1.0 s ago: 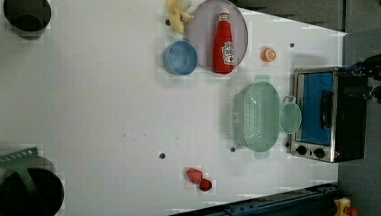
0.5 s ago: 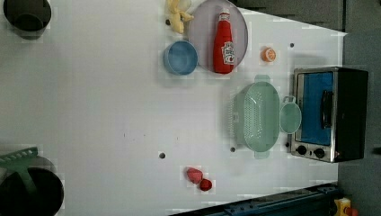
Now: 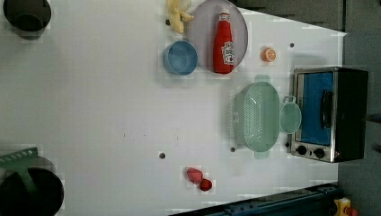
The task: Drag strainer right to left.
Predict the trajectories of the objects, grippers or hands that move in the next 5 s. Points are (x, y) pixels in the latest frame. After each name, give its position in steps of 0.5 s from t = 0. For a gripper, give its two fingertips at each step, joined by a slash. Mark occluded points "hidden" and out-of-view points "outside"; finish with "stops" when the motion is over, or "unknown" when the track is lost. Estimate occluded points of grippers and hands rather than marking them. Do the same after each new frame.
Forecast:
green oval strainer: (258, 117) (258, 117) (258, 117) (257, 117) (252, 118) (244, 115) (229, 116) (204, 115) (188, 115) (171, 116) (153, 120)
black two-finger gripper: (366, 118)/(374, 149) (287, 120)/(298, 146) (250, 110)/(258, 134) (244, 100)/(247, 122) (238, 109)/(240, 122) (233, 112)/(234, 119) (216, 113)/(216, 120) (190, 113)/(191, 120) (172, 113)/(173, 120) (155, 113)/(156, 120) (136, 110)/(138, 125)

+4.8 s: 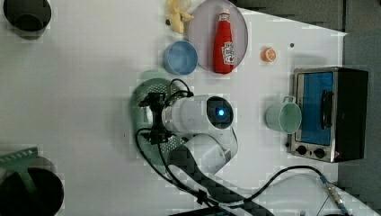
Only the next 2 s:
green oval strainer: (161, 119) (142, 122) (148, 122) stops
black two-finger gripper: (146, 113)/(147, 121) (123, 106)/(126, 130) (135, 110)/(144, 137) (182, 82)/(195, 114) (352, 59)/(357, 93)

